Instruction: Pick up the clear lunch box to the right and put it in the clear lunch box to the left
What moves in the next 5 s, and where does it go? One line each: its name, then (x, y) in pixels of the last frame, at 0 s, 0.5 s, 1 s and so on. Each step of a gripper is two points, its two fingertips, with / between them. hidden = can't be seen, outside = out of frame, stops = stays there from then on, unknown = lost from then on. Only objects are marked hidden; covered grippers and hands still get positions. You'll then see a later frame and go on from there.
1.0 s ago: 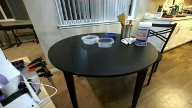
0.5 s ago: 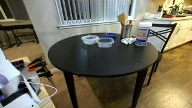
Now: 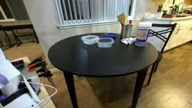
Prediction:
gripper: outside (71, 7)/(64, 3) (81, 18)/(77, 14) (80, 21)/(77, 15) (82, 22)/(79, 16) (93, 27)/(93, 21) (103, 35)/(105, 30) (105, 41)/(109, 37) (104, 40)/(108, 38) (106, 39)/(109, 37) (108, 45)/(110, 43)

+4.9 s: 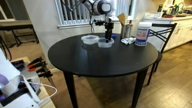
clear plastic lunch box: (105, 42) (107, 43) (109, 41) (109, 36) (103, 29) (96, 26) (92, 28) (90, 31) (91, 38) stops
gripper: (107, 43)/(110, 41) (110, 48)/(112, 46) (112, 45)/(113, 44) (111, 37)/(111, 36) (105, 29)/(105, 28) (96, 26)/(96, 25) (88, 26)/(88, 26) (88, 31)/(88, 31) (87, 37)/(88, 37) (85, 38)/(89, 36) (83, 32)/(88, 28)

